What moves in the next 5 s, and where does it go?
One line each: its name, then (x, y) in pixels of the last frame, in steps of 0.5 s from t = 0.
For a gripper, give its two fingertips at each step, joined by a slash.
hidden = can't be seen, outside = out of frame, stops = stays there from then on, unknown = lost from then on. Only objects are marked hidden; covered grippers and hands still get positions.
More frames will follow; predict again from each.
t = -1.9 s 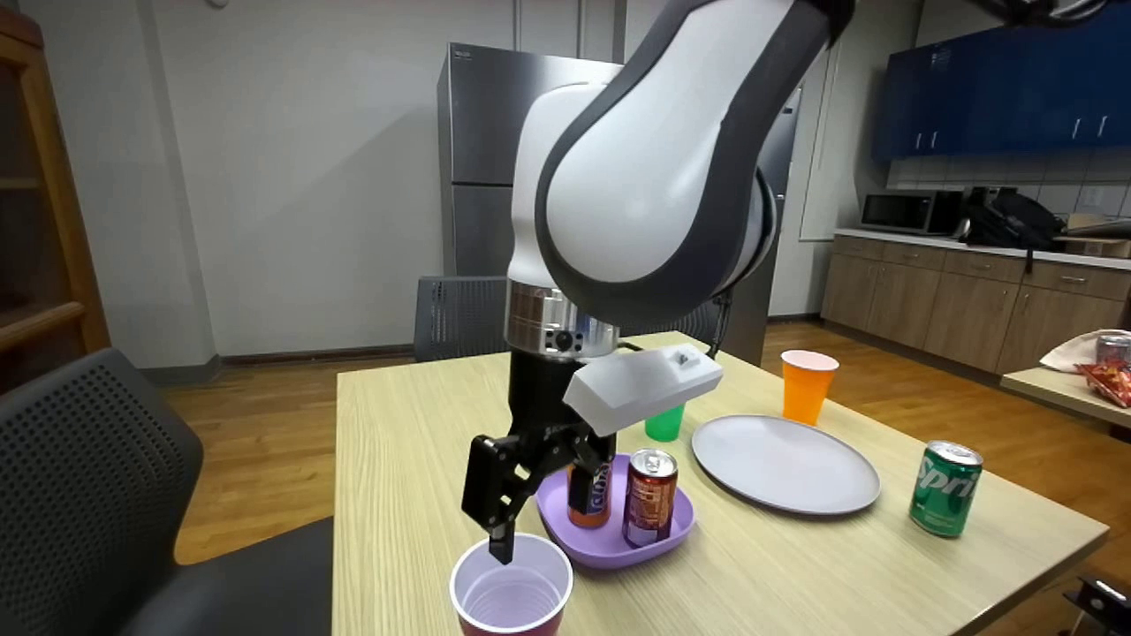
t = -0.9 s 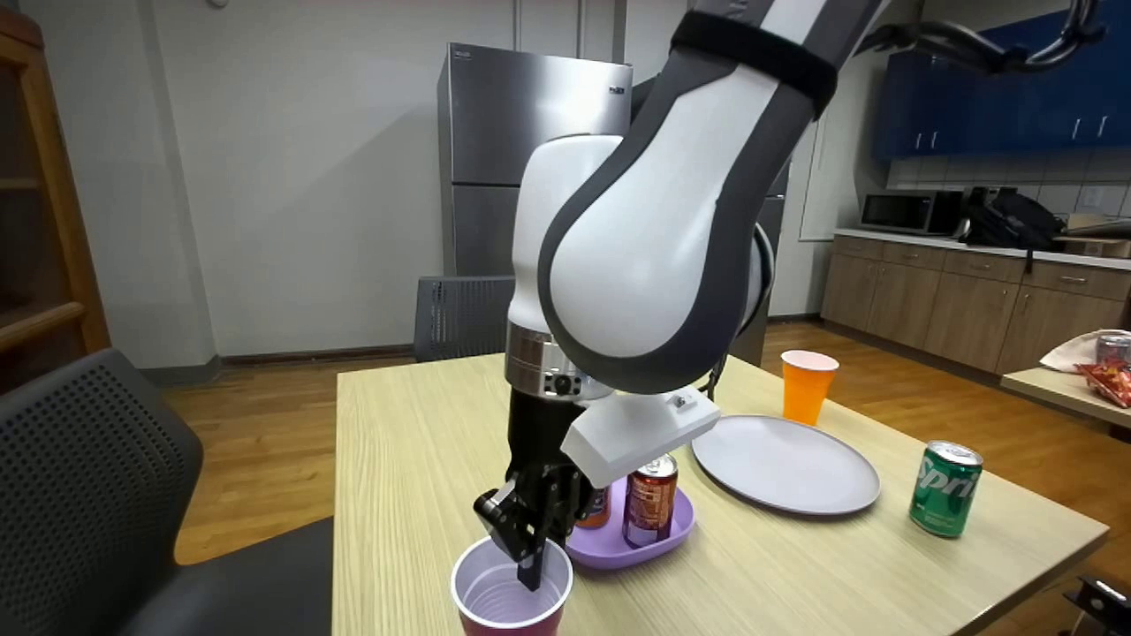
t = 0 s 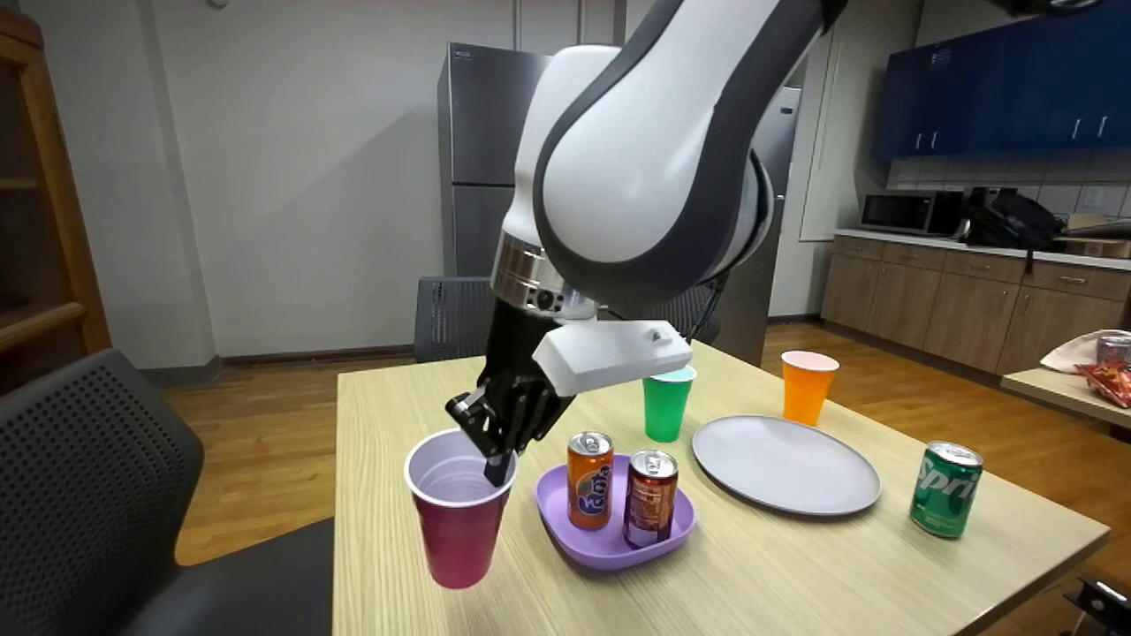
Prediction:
magenta plastic cup: (459, 507) (508, 396) (562, 327) (629, 295) (687, 329) (750, 375) (776, 420) (771, 440) stops
gripper: (497, 478)/(495, 478) (538, 377)/(536, 377) (590, 316)/(589, 317) (656, 284)/(654, 284) (714, 317)/(712, 317) (779, 365)/(777, 365) (810, 410)/(808, 410) (801, 430)/(799, 430) (798, 435)/(797, 435) (814, 429)/(780, 424) (824, 380)/(762, 373)

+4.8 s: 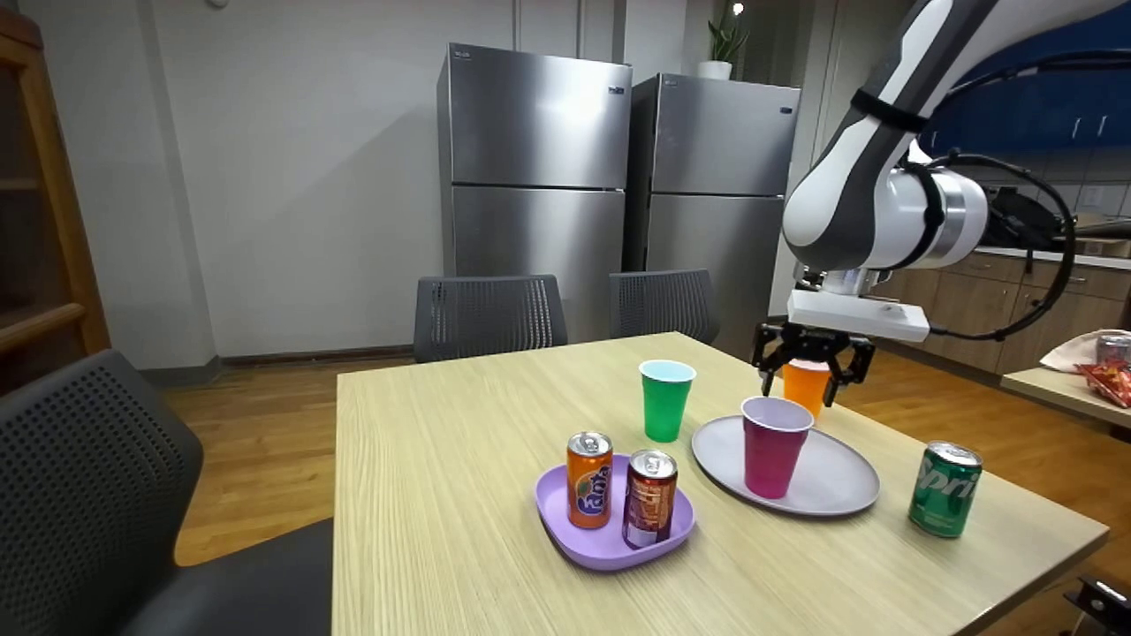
gripper: (823, 402)/(768, 395) (811, 363)/(751, 356) (808, 362)/(748, 355) (801, 355)/(743, 348) (782, 355)/(726, 348) (759, 357)/(705, 352) (747, 362)/(695, 358) (739, 374)/(688, 370) (726, 378)/(676, 375) (716, 384)/(673, 382) (698, 385)/(686, 384)

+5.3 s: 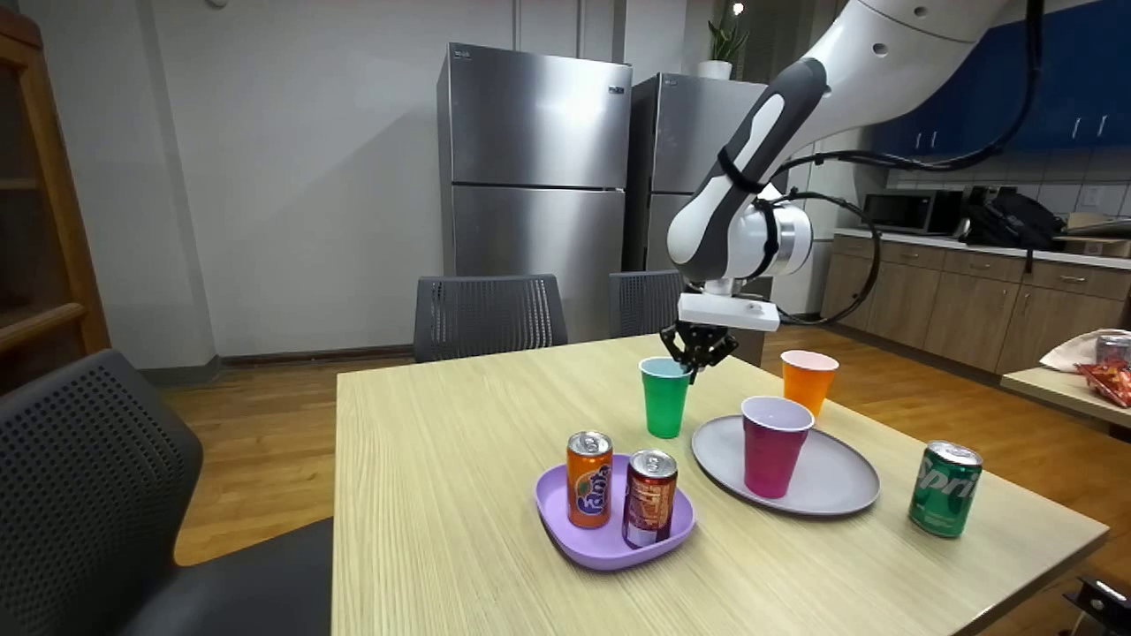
green plastic cup: (666, 396) (661, 379) (680, 355) (701, 372) (718, 388) (727, 400) (728, 405) stops
gripper: (690, 382)/(688, 382) (685, 368)/(683, 368) (706, 343)/(703, 343) (728, 360)/(725, 359) (749, 375)/(746, 375) (755, 386)/(753, 386) (757, 392)/(754, 391) (759, 393)/(754, 393) (776, 386)/(742, 381) (785, 353)/(733, 346) (808, 344)/(756, 337)

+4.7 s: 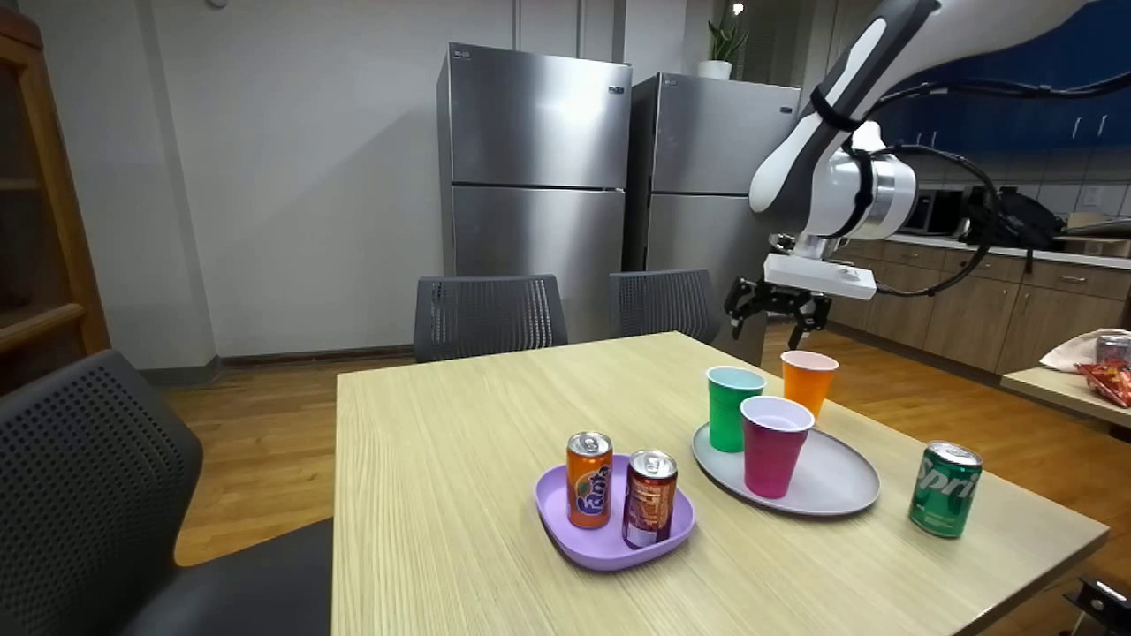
gripper: (790, 346)/(738, 339) (817, 347)/(765, 340) (839, 349)/(787, 343) (826, 358)/(776, 353) (808, 358)/(759, 353) (802, 371)/(755, 366) (786, 372)/(767, 370) (782, 362)/(779, 362) (780, 347)/(777, 346) (791, 345)/(788, 345) (795, 355)/(792, 354)

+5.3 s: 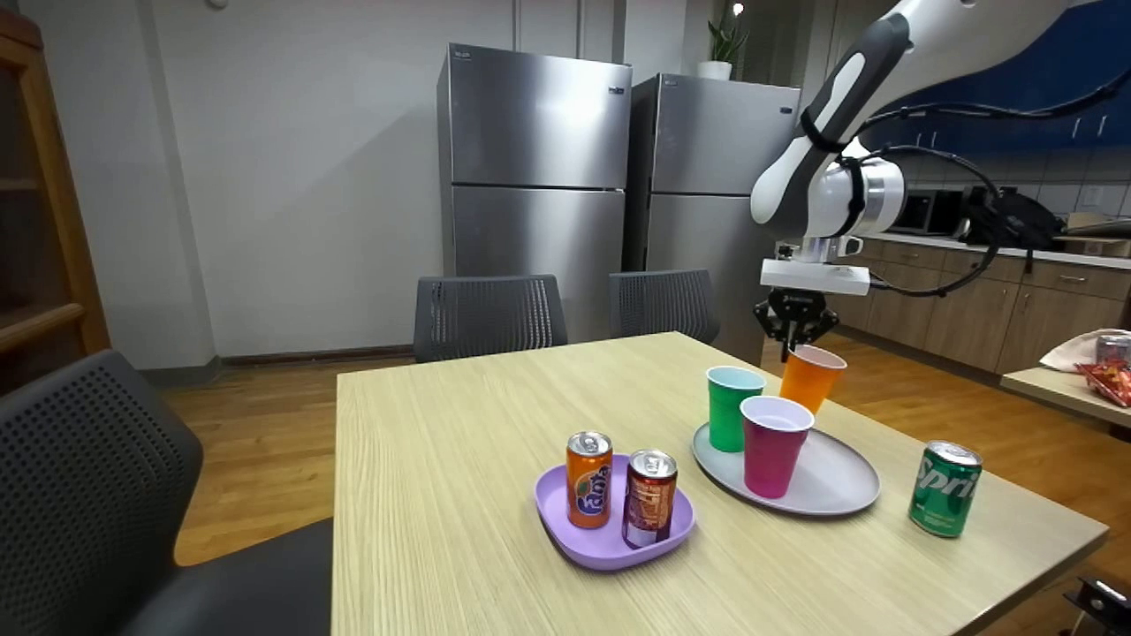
orange plastic cup: (808, 383) (810, 406) stops
gripper: (789, 362)/(786, 361) (791, 382)/(787, 382) (796, 388)/(792, 388) (810, 390)/(779, 385) (822, 368)/(764, 358) (827, 345)/(768, 338) (841, 333)/(783, 333) (847, 333)/(789, 335) (851, 331)/(793, 333) (883, 313)/(827, 315) (918, 346)/(864, 350)

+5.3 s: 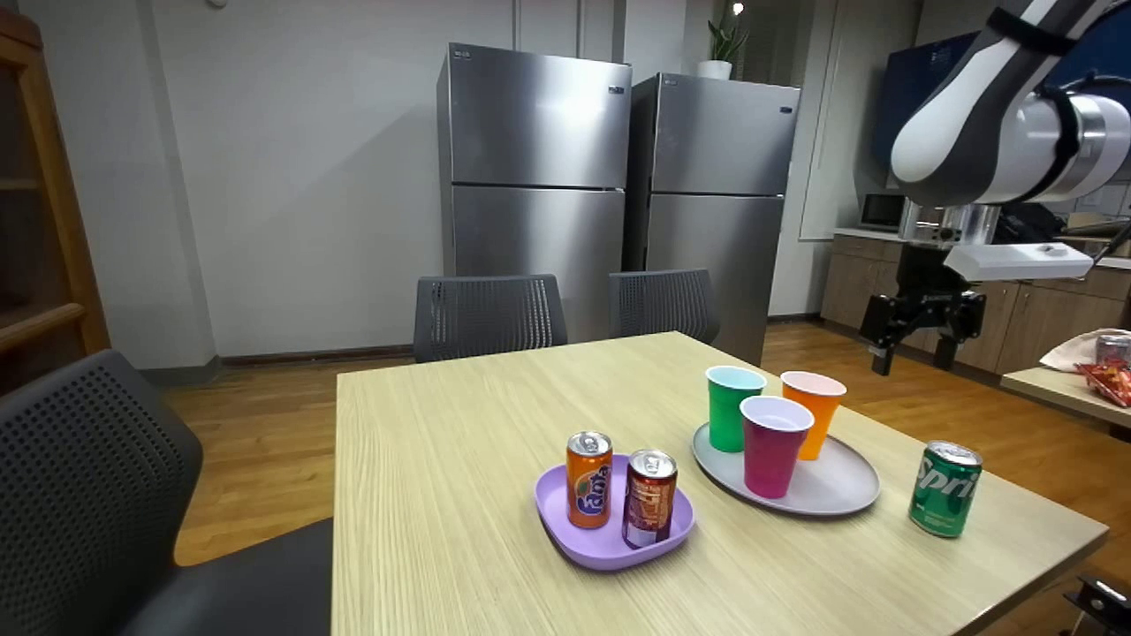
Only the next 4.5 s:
green Sprite can: (945, 489) (945, 489) (945, 489) (945, 489) (947, 489) (948, 489) (940, 485) (927, 479) stops
gripper: (939, 367)/(885, 374) (959, 388)/(907, 400) (967, 419)/(915, 433) (968, 438)/(917, 454) (979, 452)/(927, 468) (982, 461)/(933, 476) (970, 464)/(935, 475) (938, 413)/(902, 420) (935, 374)/(893, 379) (943, 370)/(892, 375)

